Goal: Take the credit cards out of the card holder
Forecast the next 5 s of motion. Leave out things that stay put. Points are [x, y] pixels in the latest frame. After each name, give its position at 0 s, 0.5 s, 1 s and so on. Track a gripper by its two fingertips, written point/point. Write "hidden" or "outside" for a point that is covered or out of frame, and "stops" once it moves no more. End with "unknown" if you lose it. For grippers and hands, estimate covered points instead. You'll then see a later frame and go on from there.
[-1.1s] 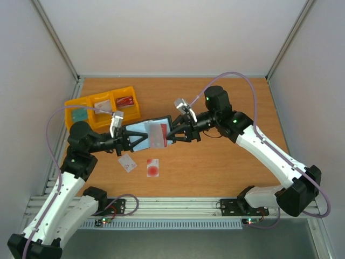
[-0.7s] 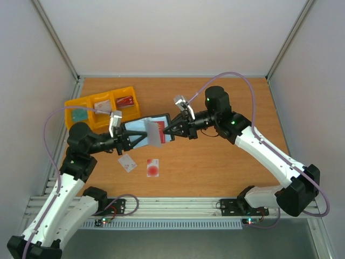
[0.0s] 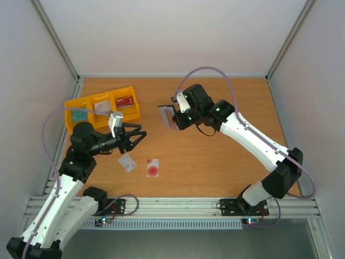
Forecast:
black card holder: [169, 117] [148, 134] [145, 135] [145, 135] [148, 134] [153, 129] [183, 109] [196, 101] [193, 103] [181, 111] [184, 128]
red credit card: [171, 119] [153, 136] [151, 138] [152, 138] [152, 136] [150, 133] [150, 130] [168, 142] [185, 156] stops
robot's left gripper: [142, 126]/[146, 133] [143, 133]/[147, 140] [147, 139]/[147, 141] [147, 139]/[147, 139] [147, 138]/[147, 138] [146, 136]/[146, 136] [144, 132]/[144, 132] [176, 149]/[176, 149] [176, 156]/[186, 154] [153, 144]/[168, 143] [108, 133]/[124, 127]
robot's right gripper: [172, 118]/[173, 117] [159, 137]/[158, 136] [158, 138]/[157, 137] [160, 135]/[160, 134] [165, 132]/[164, 131] [171, 126]/[171, 126] [187, 110]/[187, 109] [209, 100]/[209, 100] [199, 106]/[200, 105] [186, 109]/[187, 109] [190, 121]/[196, 122]

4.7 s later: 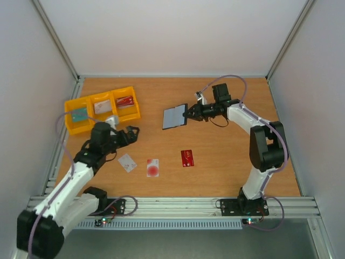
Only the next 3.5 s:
black card holder: [175, 117] [186, 130] stops
robot's left gripper: [124, 134]/[139, 129] [101, 135]/[118, 130] [85, 139]/[105, 132] [88, 132]/[108, 128] [90, 133]/[110, 131] [104, 122]/[123, 123] [106, 124]/[125, 127] [105, 116]/[124, 118]
robot's right gripper: [184, 114]/[184, 113] [200, 122]/[215, 122] [232, 108]/[254, 105] [233, 125]/[253, 122] [225, 125]/[244, 120] [224, 120]/[243, 115] stops

